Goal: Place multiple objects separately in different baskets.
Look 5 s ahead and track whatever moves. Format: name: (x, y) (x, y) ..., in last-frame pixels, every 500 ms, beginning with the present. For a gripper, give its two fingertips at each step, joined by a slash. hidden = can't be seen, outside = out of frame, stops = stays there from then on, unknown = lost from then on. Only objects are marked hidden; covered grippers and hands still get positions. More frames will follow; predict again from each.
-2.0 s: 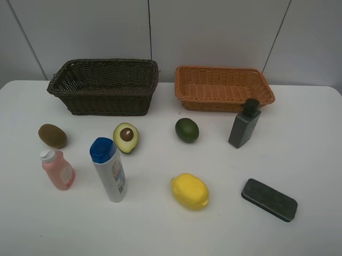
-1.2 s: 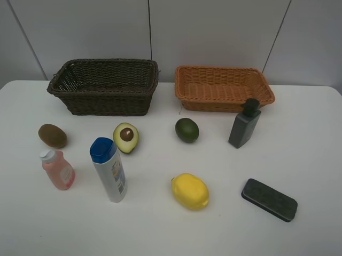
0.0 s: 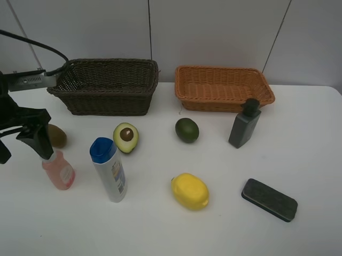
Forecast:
pink bottle with white cap: (58, 170) (58, 170) (58, 170) (55, 168) (62, 131) (87, 49) (106, 70) (131, 86) stops
left gripper: (3, 163)/(49, 159) (22, 153)/(63, 154) (34, 170)/(72, 171) (38, 172)/(66, 173) (51, 135)/(68, 135) (79, 52)/(94, 51) (92, 67)/(108, 68) (73, 63)/(106, 61) (19, 75)/(66, 71) (1, 140)/(38, 132) (12, 144)/(52, 130)

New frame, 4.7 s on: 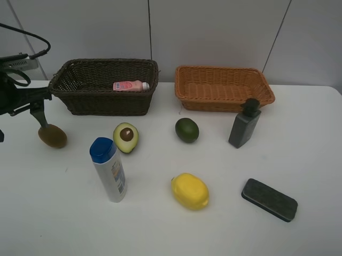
brown kiwi: (52, 136) (52, 136) (52, 137) (47, 124) (85, 70) (161, 45) (201, 73) (195, 87) (191, 93) stops
left gripper: (2, 142)/(45, 128) (20, 146)/(58, 132) (38, 150)/(69, 137) (40, 135)/(63, 127) (78, 78)/(101, 73) (155, 50)/(174, 48) (193, 71)/(212, 71) (177, 52)/(210, 50) (150, 42)/(191, 39) (93, 120)/(138, 130) (76, 158)/(120, 174)

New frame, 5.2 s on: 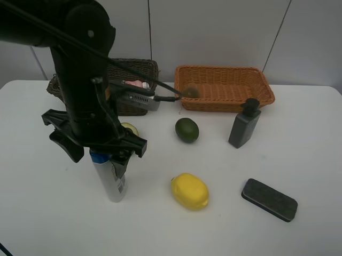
white shampoo bottle with blue cap: (109, 169) (112, 170) (110, 128) (76, 46) (72, 67) (83, 83) hidden hidden hidden hidden hidden
avocado half with pit: (126, 138) hidden (126, 138) (126, 138) (126, 138) (126, 138) (126, 138) (126, 138) (126, 138) (131, 129) (145, 96)
left gripper: (76, 162)/(120, 178) (99, 170)/(119, 178) (95, 128)/(118, 133) (64, 46)/(83, 47) (54, 61)/(77, 61) (58, 65)/(92, 65) (86, 71)/(122, 67) (103, 116)/(139, 118) (109, 139)/(143, 143) (117, 134)/(148, 139) (134, 100)/(161, 105)

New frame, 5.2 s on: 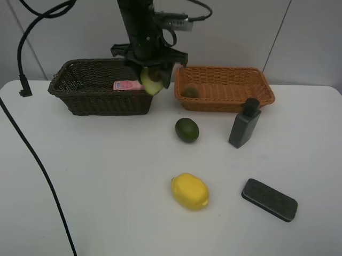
avocado half with pit: (152, 79) (201, 48) (207, 85) (206, 86) stops
left gripper: (142, 84)/(167, 89) (195, 52)/(210, 52) (207, 73)/(216, 67) (175, 60)/(196, 63) (132, 44)/(164, 53) outside outside outside outside outside outside

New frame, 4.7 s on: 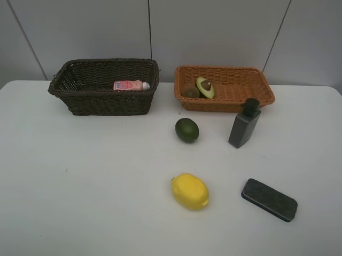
right gripper: outside outside outside outside (269, 194)/(290, 180) (262, 205)/(280, 186) (260, 208)/(278, 188) (253, 212)/(272, 191) (250, 212)/(268, 191) (247, 211)/(265, 189) (251, 205)/(265, 187)

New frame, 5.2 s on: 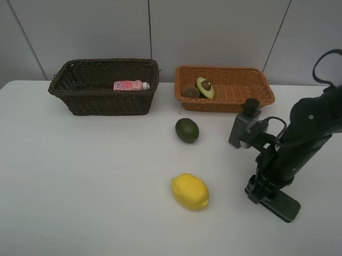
flat black eraser: (273, 199) (282, 149) (228, 104) (175, 59) (146, 50) (144, 72) (143, 74) stops
right gripper: (253, 202)/(265, 187) (260, 148)/(273, 133) (213, 103)/(224, 93) (165, 58)/(175, 52) (132, 40)/(145, 35) (132, 46)/(154, 42) (178, 44)/(210, 45) (225, 43)/(265, 50) (250, 64)/(289, 84) (246, 88)/(285, 107) (232, 101)/(269, 118)

